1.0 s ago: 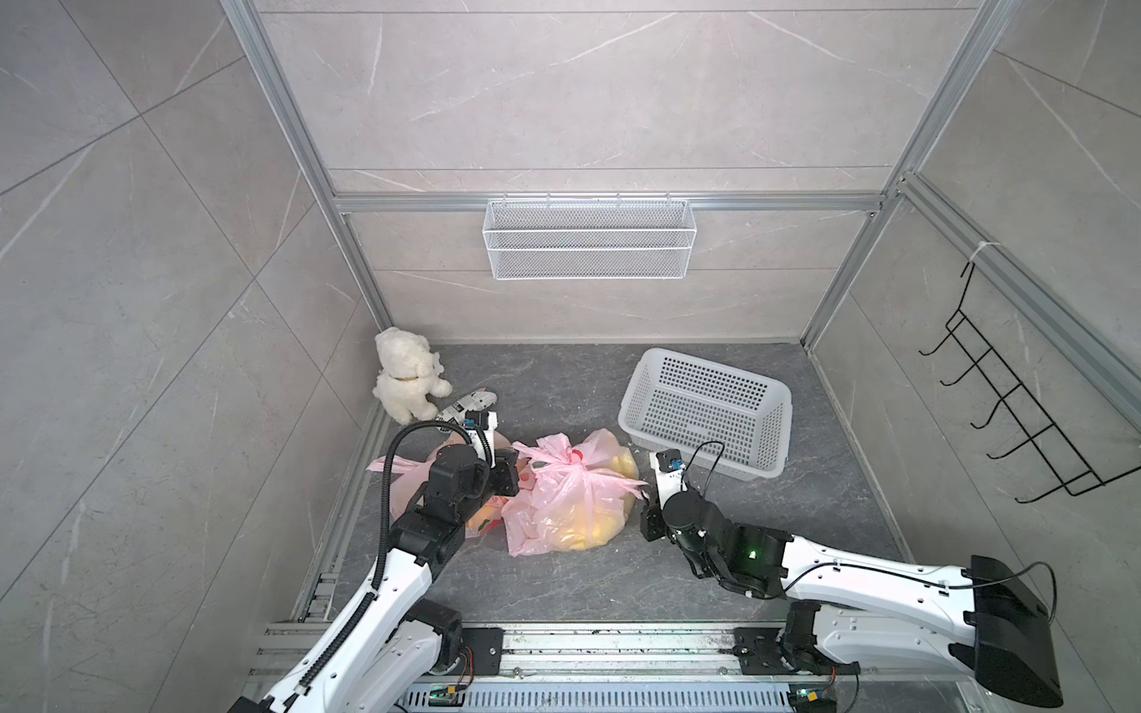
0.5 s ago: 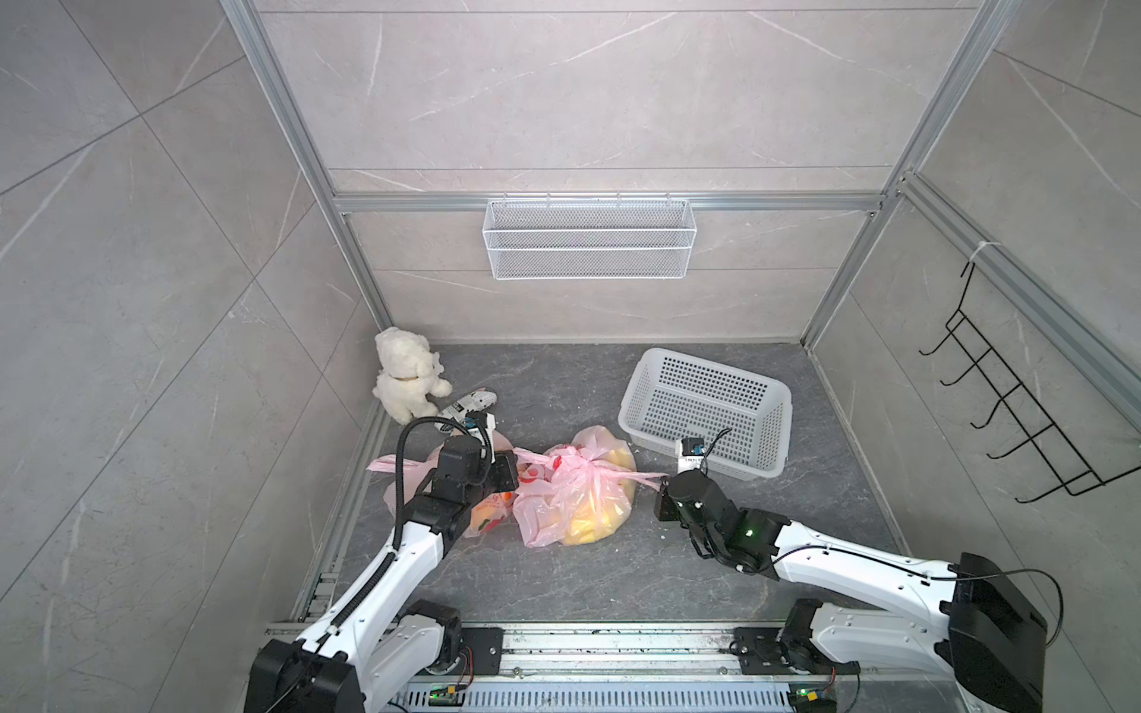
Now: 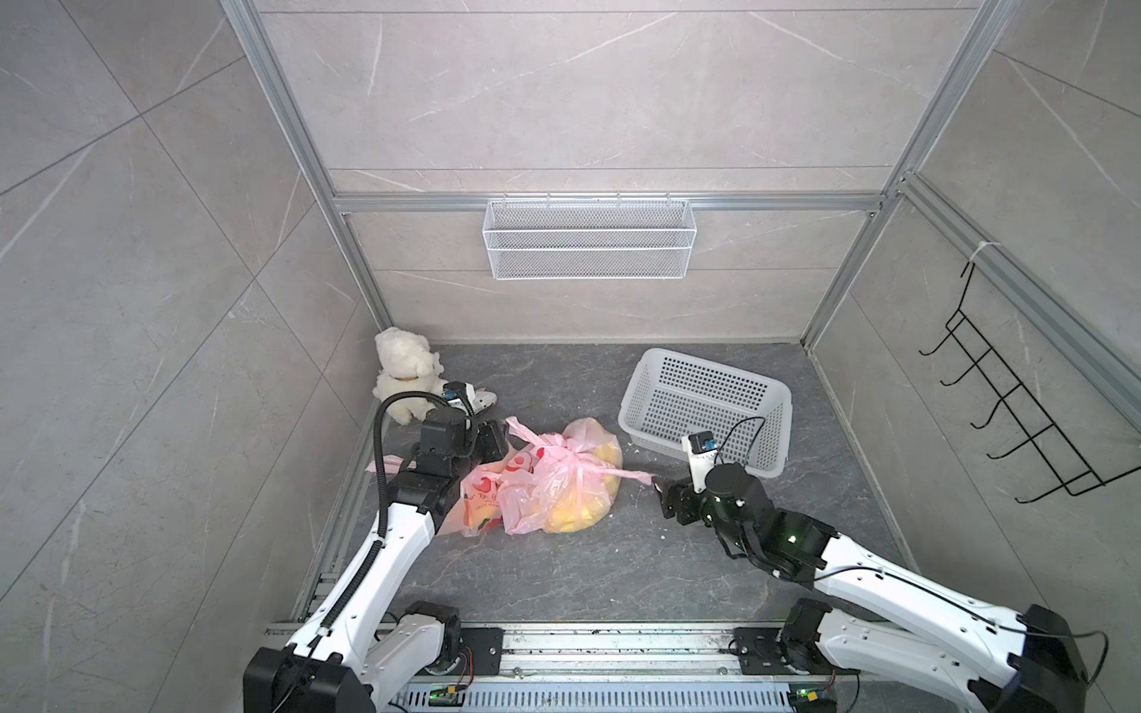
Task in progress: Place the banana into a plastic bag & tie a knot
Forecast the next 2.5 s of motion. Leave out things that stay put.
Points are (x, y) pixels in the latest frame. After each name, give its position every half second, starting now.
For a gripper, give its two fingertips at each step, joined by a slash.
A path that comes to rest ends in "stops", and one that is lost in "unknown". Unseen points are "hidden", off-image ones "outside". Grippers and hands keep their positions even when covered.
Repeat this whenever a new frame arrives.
robot's left gripper: (484, 429)/(506, 424) (440, 423)/(485, 409) (427, 441)/(472, 433) (429, 432)/(473, 426) stops
robot's right gripper: (653, 480)/(688, 469) (684, 447)/(733, 438) (706, 435)/(753, 435) (728, 417)/(772, 420) stops

